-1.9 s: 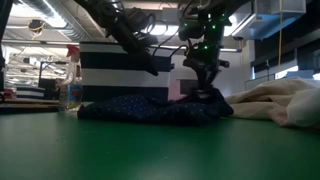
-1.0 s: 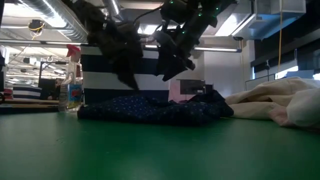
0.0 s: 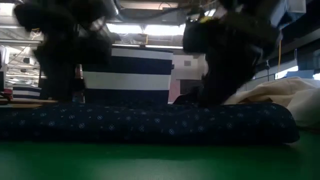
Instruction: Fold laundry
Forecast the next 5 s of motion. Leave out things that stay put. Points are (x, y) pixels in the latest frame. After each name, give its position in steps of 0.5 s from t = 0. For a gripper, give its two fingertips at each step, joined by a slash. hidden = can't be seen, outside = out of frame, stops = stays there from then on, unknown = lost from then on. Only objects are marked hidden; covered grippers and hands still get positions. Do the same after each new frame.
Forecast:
navy patterned shirt: (146, 122) (146, 122) (146, 122) (146, 121) (146, 121) (146, 121) (146, 120) (147, 117) (147, 115) stops
left gripper: (62, 108)/(58, 106) (86, 95)/(82, 93) (109, 82)/(106, 80) (129, 73)/(126, 71) (132, 83)/(129, 81) (136, 93)/(132, 91) (139, 96)/(135, 95) (140, 90)/(136, 89) (140, 83)/(138, 83) (141, 82)/(138, 82) (142, 88)/(139, 87)
right gripper: (199, 107)/(207, 109) (195, 107)/(203, 108) (192, 107)/(200, 108) (189, 105)/(197, 106) (188, 99)/(194, 100) (187, 94)/(192, 94) (188, 90)/(191, 90) (191, 89)/(194, 89) (193, 88)/(196, 88) (192, 84)/(195, 85) (194, 88)/(198, 88)

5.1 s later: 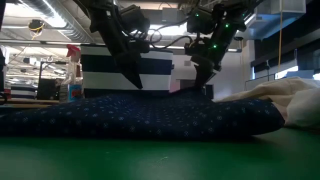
navy patterned shirt: (145, 116) (145, 116) (137, 118) (137, 118) (136, 119) (136, 119) (135, 119) (135, 119) (134, 119) (134, 119) (129, 94)
left gripper: (142, 89)/(139, 89) (126, 65)/(122, 64) (90, 109)/(86, 107) (113, 94)/(109, 93) (106, 101)/(102, 100) (81, 103)/(77, 101) (63, 95)/(60, 93) (45, 87)/(42, 84) (43, 114)/(10, 119) (35, 120)/(5, 126) (30, 68)/(19, 71)
right gripper: (194, 89)/(198, 89) (178, 64)/(182, 68) (199, 108)/(208, 109) (180, 98)/(187, 99) (183, 105)/(190, 106) (191, 94)/(197, 95) (191, 73)/(196, 75) (192, 51)/(196, 54) (205, 93)/(232, 102) (220, 111)/(244, 131) (232, 74)/(242, 80)

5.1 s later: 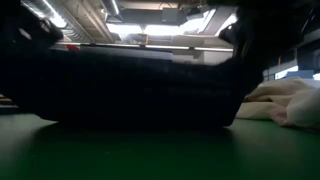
navy patterned shirt: (127, 89) (145, 62) (140, 69) (144, 98) (155, 106) (158, 108) (153, 111) (142, 112) (130, 112) (128, 112) (125, 112)
left gripper: (29, 58)/(22, 60) outside (67, 4)/(62, 5) (83, 71)/(78, 72) (86, 65)/(82, 63) (105, 80)/(101, 78) (79, 99)/(74, 98) (58, 103)/(52, 102) (59, 99)/(53, 98) (56, 98)/(49, 98) (53, 96)/(45, 97)
right gripper: (235, 66)/(242, 70) outside (231, 4)/(237, 6) (213, 69)/(219, 70) (207, 77)/(213, 78) (190, 77)/(195, 85) (193, 91)/(201, 97) (199, 100)/(209, 102) (198, 98)/(208, 101) (208, 88)/(219, 97) (218, 78)/(229, 93)

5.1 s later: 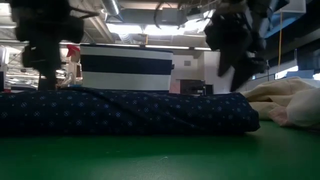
navy patterned shirt: (124, 111) (122, 111) (118, 111) (113, 111) (111, 111) (107, 111) (97, 110) (91, 108) (93, 105) (94, 93) (90, 66)
left gripper: (52, 96)/(44, 97) (24, 99)/(0, 103) (21, 99)/(1, 109) (32, 87)/(4, 108) (28, 93)/(3, 111) (33, 91)/(7, 110) (36, 87)/(20, 101) (29, 88)/(22, 96) (31, 85)/(26, 90) (40, 61)/(34, 66) (54, 10)/(48, 14)
right gripper: (219, 76)/(231, 92) (215, 91)/(230, 103) (207, 101)/(226, 112) (200, 98)/(221, 113) (199, 98)/(220, 113) (193, 98)/(214, 114) (177, 96)/(196, 113) (176, 100)/(183, 109) (179, 86)/(184, 92) (180, 57)/(184, 62) (176, 13)/(181, 18)

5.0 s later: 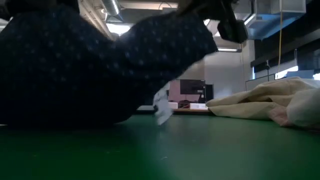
navy patterned shirt: (90, 66) (104, 62) (117, 90) (126, 110) (128, 111) (128, 110) (126, 111) (118, 111) (116, 111) (114, 110) (110, 106)
left gripper: (54, 10)/(48, 14) (51, 16)/(45, 19) (34, 56)/(28, 59) (24, 80)/(16, 84) (22, 70)/(6, 76) (32, 62)/(15, 65) (52, 73)/(48, 71) (67, 91)/(60, 90) (71, 93)/(64, 92) stops
right gripper: (176, 13)/(181, 18) (194, 0)/(199, 4) (217, 50)/(225, 56) (229, 88)/(241, 95) (232, 70)/(250, 89) (226, 63)/(253, 93) (215, 89)/(249, 117) (202, 83)/(232, 113) (191, 74)/(220, 105) (185, 76)/(215, 105) (174, 60)/(204, 93)

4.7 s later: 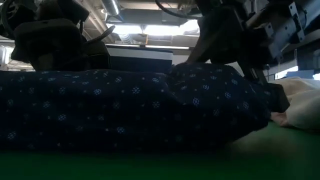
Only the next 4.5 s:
navy patterned shirt: (113, 109) (108, 104) (102, 101) (104, 106) (104, 109) (105, 111) (107, 111) (107, 111) (107, 111) (110, 111)
left gripper: (71, 93)/(64, 92) (73, 92)/(66, 91) (73, 92)/(66, 91) (73, 92)/(66, 91) (71, 83)/(63, 82) (33, 77)/(25, 78) (4, 77)/(0, 82) (0, 80)/(0, 93) (0, 79)/(0, 95) (0, 87)/(0, 100)
right gripper: (182, 67)/(213, 98) (169, 55)/(199, 89) (156, 47)/(187, 84) (152, 71)/(185, 106) (166, 82)/(183, 102) (175, 86)/(183, 97) stops

